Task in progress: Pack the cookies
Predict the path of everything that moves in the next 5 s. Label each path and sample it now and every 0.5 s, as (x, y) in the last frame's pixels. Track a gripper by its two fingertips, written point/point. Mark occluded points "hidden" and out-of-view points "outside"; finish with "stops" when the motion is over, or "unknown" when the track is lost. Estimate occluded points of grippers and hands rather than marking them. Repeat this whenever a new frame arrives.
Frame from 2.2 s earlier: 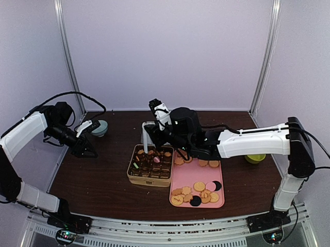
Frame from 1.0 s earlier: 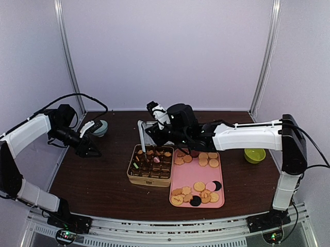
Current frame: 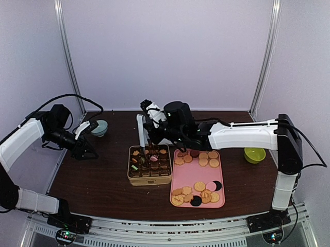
white-handled tongs: (143, 138) (146, 127) (142, 119) (138, 117) (134, 116) (132, 117) (133, 119) (133, 121) (132, 122) (133, 122) (141, 125)
robot's left gripper: (95, 151)/(98, 157) (101, 147)/(102, 153) (119, 136)/(118, 141) (122, 141)/(119, 145) (121, 147)/(121, 148) (120, 148)/(120, 148) (120, 148)/(120, 148) (118, 150)/(118, 150) (118, 150)/(118, 150) (117, 151)/(117, 152) (117, 152)/(116, 154)
robot's right gripper: (145, 124)/(146, 124) (151, 112)/(152, 112) (152, 100)/(152, 100) (148, 98)/(148, 98) (144, 98)/(145, 98) (144, 106)/(154, 102) (136, 107)/(142, 102) (134, 112)/(137, 110) (133, 111)/(134, 112) (132, 111)/(133, 111) (134, 115)/(135, 114)

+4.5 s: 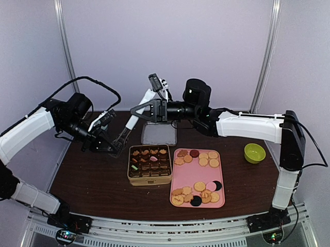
white-handled tongs: (133, 122) (141, 125) (161, 128) (186, 131) (190, 135) (190, 137) (187, 140) (184, 143) (184, 143) (186, 147) (180, 146)
gold cookie tin: (150, 165) (150, 165) (150, 165) (150, 165) (150, 165) (150, 166) (149, 173) (147, 180) stops
flower-shaped tan cookie: (179, 161) (179, 161) (179, 161) (179, 161) (179, 161) (179, 161) (179, 161) (179, 162) (179, 163) (180, 164) (172, 161)
robot's left gripper: (117, 151)/(117, 152) (117, 152)/(116, 154) (116, 146)/(117, 156) (118, 145)/(125, 150) (127, 149)/(133, 152) (131, 151)/(134, 154) (132, 156)/(136, 160) (129, 165)/(133, 170) (119, 154)/(125, 160) (104, 137)/(110, 143) (100, 136)/(106, 141)
robot's right gripper: (132, 112)/(133, 111) (135, 116)/(136, 115) (160, 117)/(163, 115) (186, 130)/(192, 127) (188, 129)/(194, 127) (188, 130)/(194, 128) (184, 137)/(190, 134) (179, 138)/(185, 135) (178, 139)/(184, 136) (181, 142)/(187, 140) (185, 141)/(190, 139)

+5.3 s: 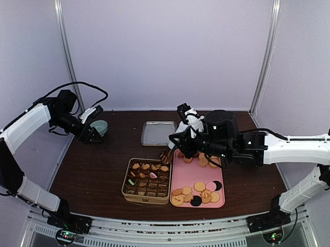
white-handled tongs: (174, 143) (167, 153) (172, 149) (184, 139) (190, 138) (191, 142) (193, 143) (194, 143) (194, 140) (190, 143) (188, 145)
flower-shaped tan cookie: (165, 158) (162, 172) (163, 176) stops
robot's left gripper: (97, 136)/(103, 142) (78, 129)/(92, 138) (71, 129)/(86, 138) (75, 130)/(89, 139) (82, 134)/(95, 142) (86, 131)/(97, 139) stops
robot's right gripper: (171, 137)/(176, 134) (164, 150)/(168, 146) (163, 150)/(170, 145) (184, 126)/(192, 122) (185, 133)/(192, 130) (184, 136)/(191, 133) (188, 140)/(194, 138) (190, 136)/(195, 134) (191, 135)/(195, 133) (184, 138)/(191, 136) (183, 141)/(191, 138)

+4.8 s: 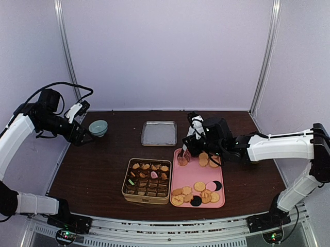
white-handled tongs: (188, 145) (188, 143) (188, 141) (189, 140) (179, 141) (151, 154) (144, 158) (144, 158) (143, 157) (147, 158) (179, 153)
round tan cookie: (183, 162) (180, 162) (177, 162) (176, 160) (167, 163) (143, 179) (140, 182) (142, 180) (141, 178) (142, 182) (143, 183)
robot's right gripper: (183, 140)/(190, 137) (184, 139)/(189, 137) (186, 136)/(191, 134) (187, 135)/(191, 134) (184, 125)/(189, 123) (147, 147)/(152, 144) (139, 154)/(143, 151) (139, 155)/(143, 151) (135, 154)/(139, 149) (137, 157)/(142, 151) (179, 145)/(186, 140)

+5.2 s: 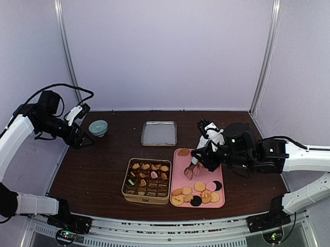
white-handled tongs: (197, 158) (192, 167) (189, 172) (186, 172) (191, 172) (195, 173) (195, 173) (194, 172) (191, 175) stops
robot's right gripper: (192, 153)/(199, 148) (190, 161)/(197, 156) (178, 168)/(184, 160) (176, 166)/(179, 161) (188, 161)/(192, 158) (191, 163)/(197, 160) (195, 162)/(200, 159) (189, 169)/(194, 165) (186, 171)/(191, 166) (184, 172)/(190, 166) (187, 168)/(191, 163)

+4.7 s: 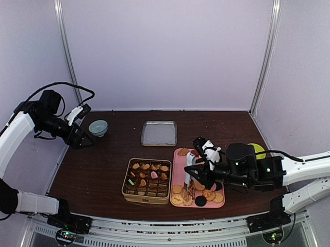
white-handled tongs: (189, 177) (192, 175) (168, 157) (151, 158) (147, 159) (146, 158) (148, 158) (151, 155) (158, 153) (170, 156) (188, 166)
flower-shaped tan cookie: (188, 201) (188, 201) (166, 184) (156, 182) (153, 183) stops
robot's right gripper: (185, 170)/(189, 165) (189, 165)/(193, 161) (166, 145)/(170, 140) (143, 149)/(147, 144) (140, 151)/(144, 146) (139, 150)/(144, 145) (143, 149)/(148, 144) (142, 151)/(147, 146) (142, 157)/(146, 153) (170, 143)/(177, 138) (181, 152)/(189, 147)

